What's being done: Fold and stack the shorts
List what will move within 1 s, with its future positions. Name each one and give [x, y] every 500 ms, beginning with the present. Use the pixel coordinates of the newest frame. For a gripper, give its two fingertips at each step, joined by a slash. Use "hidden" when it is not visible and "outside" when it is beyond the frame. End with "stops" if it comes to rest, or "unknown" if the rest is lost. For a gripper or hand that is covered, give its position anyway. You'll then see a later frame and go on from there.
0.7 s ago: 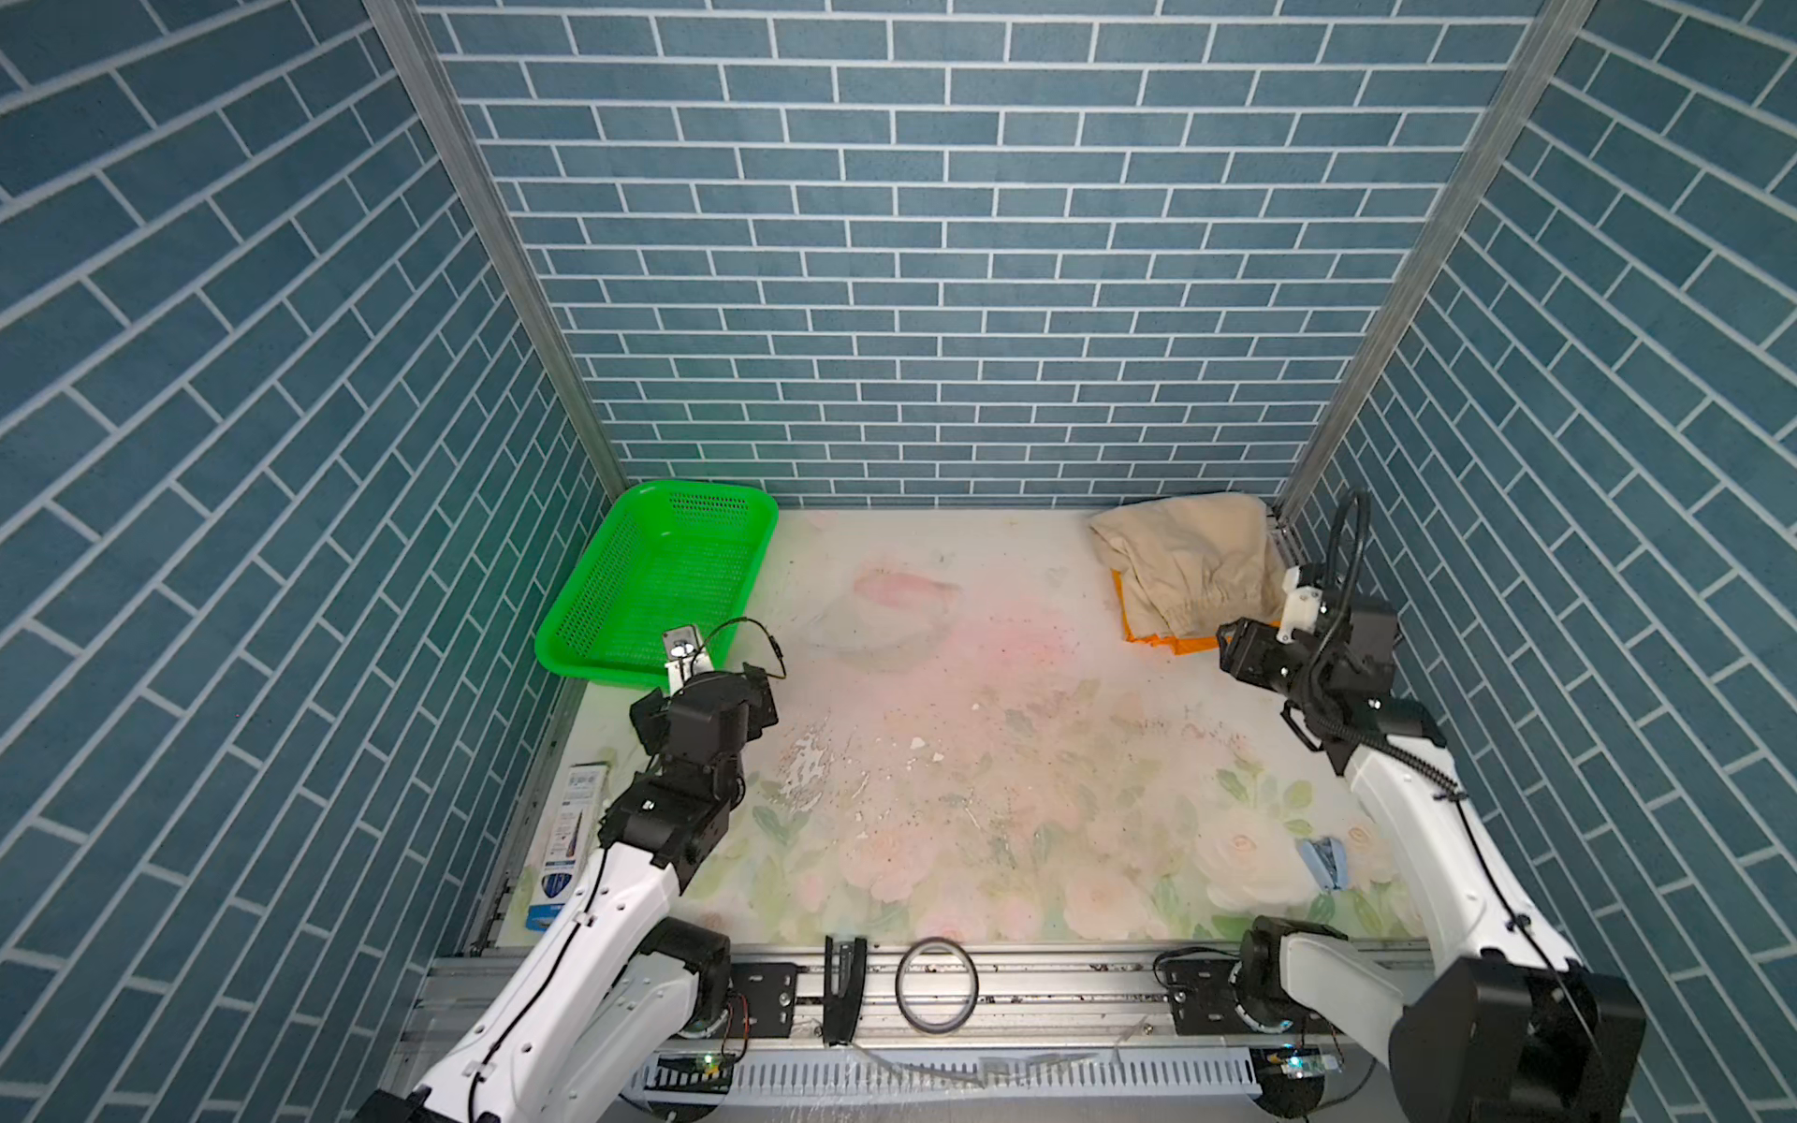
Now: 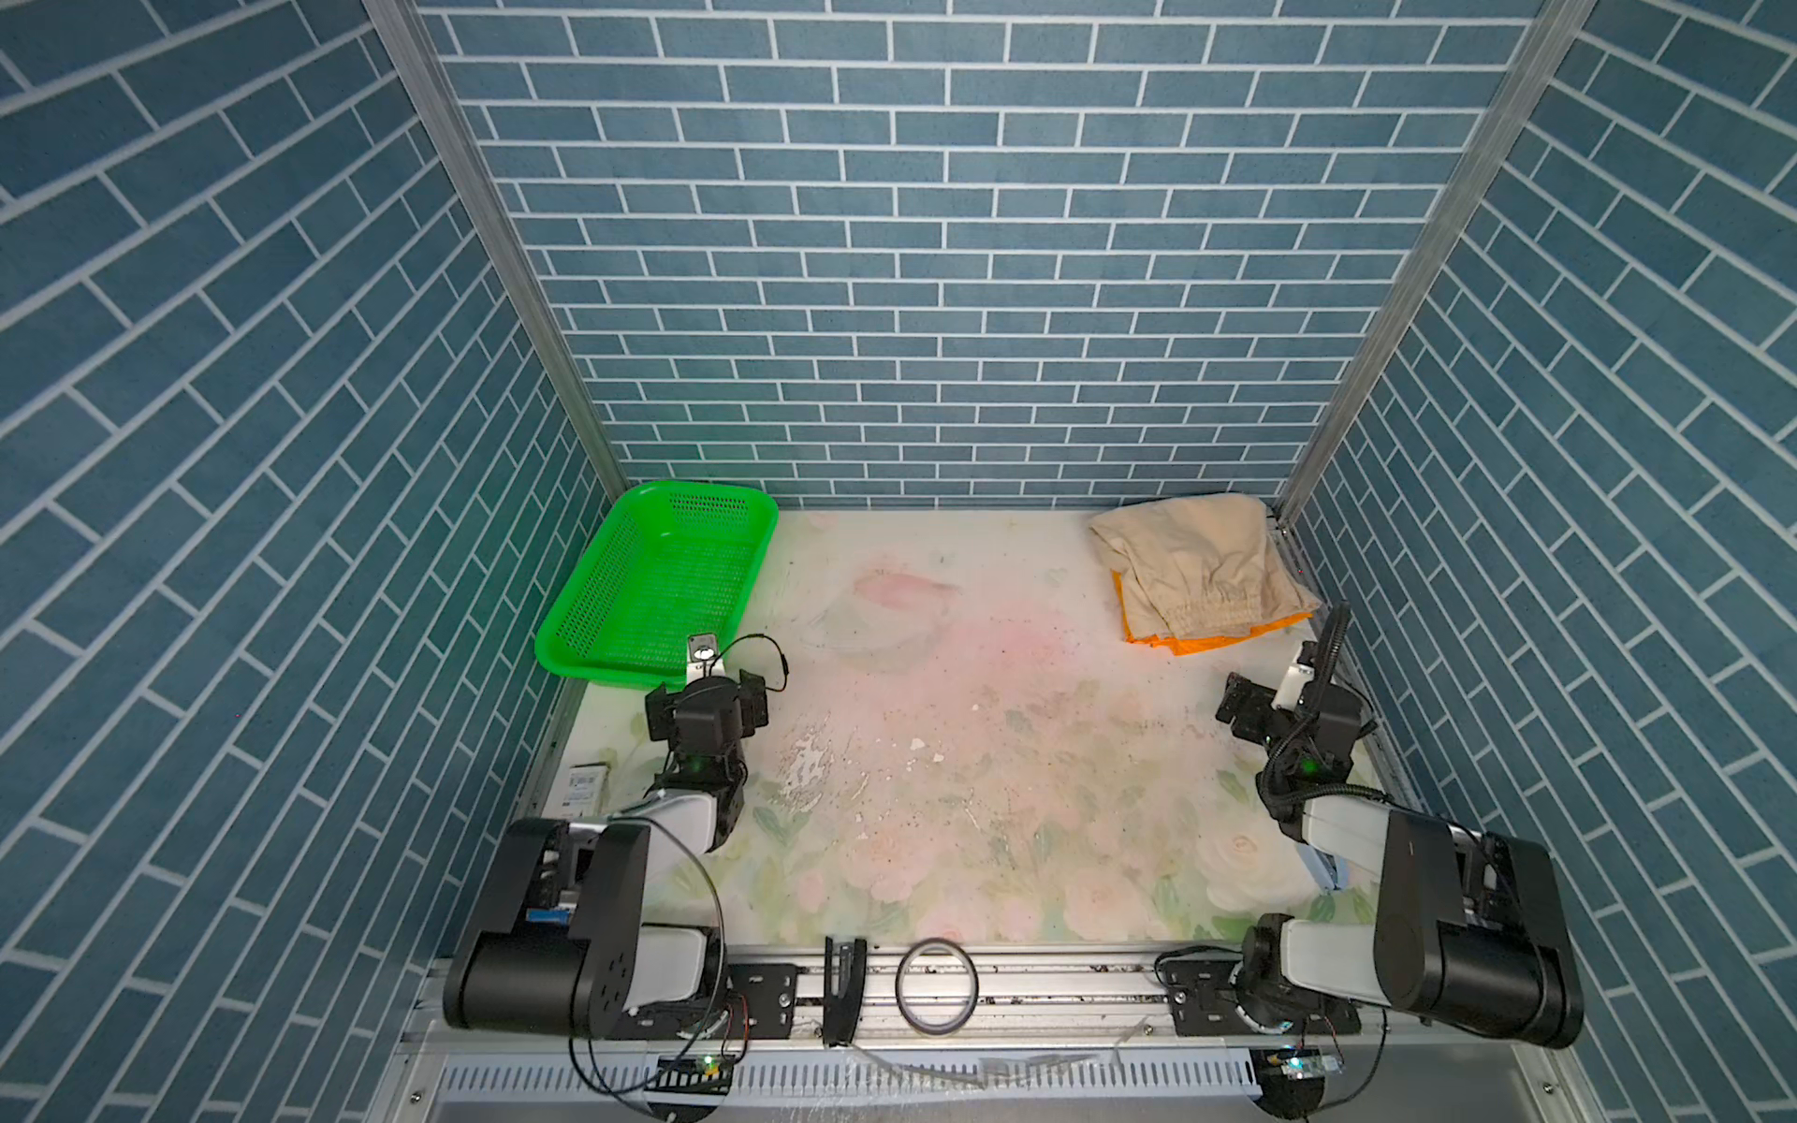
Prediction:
robot's right gripper: [1232, 676]/[1293, 696] [1180, 666]/[1244, 670] [1181, 664]/[1245, 667]

